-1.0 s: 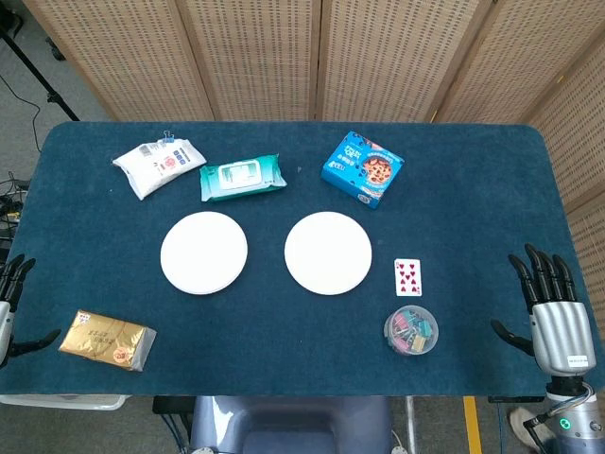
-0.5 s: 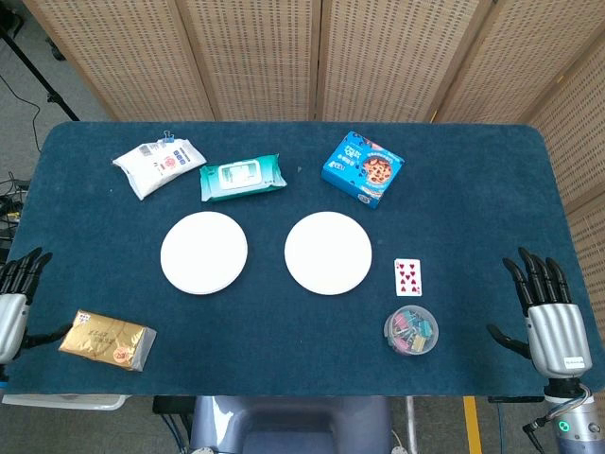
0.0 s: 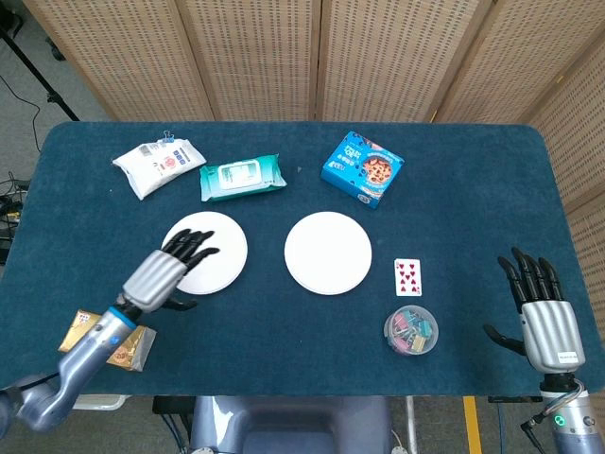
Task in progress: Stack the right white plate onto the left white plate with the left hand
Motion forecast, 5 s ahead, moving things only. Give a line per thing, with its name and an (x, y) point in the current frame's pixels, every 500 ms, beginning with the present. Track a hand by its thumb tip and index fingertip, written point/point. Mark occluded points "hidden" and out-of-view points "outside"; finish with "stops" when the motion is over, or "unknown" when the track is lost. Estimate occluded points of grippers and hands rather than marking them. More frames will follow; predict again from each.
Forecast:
white round plate: (328, 253) (328, 253) (328, 253) (331, 250) (330, 244) (311, 222) (256, 206) (226, 235) (210, 250) (204, 254) (199, 258)
left robot hand: (197, 304)/(219, 250) (253, 294)/(275, 258) (287, 289)/(306, 265) (306, 279)/(317, 270) (306, 272)/(311, 268) (283, 252)/(287, 245) (226, 242)/(229, 233) (197, 268)/(200, 260) (183, 283)/(185, 275) (178, 289)/(184, 269) (171, 296)/(187, 243)

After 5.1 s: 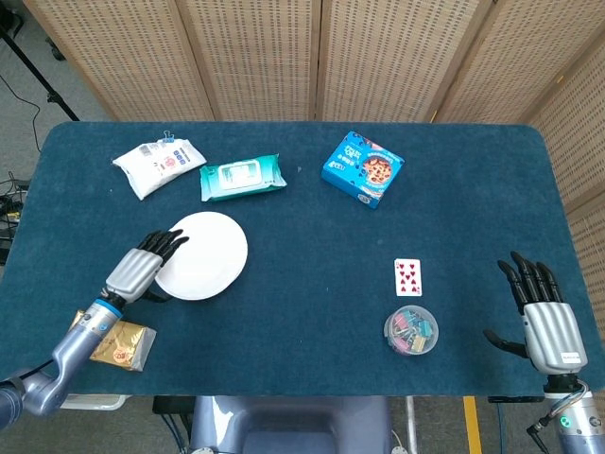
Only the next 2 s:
left robot hand: (170, 298)/(188, 238) (162, 303)/(183, 243) (186, 317)/(210, 257) (197, 307)/(217, 249) (202, 298)/(220, 240)

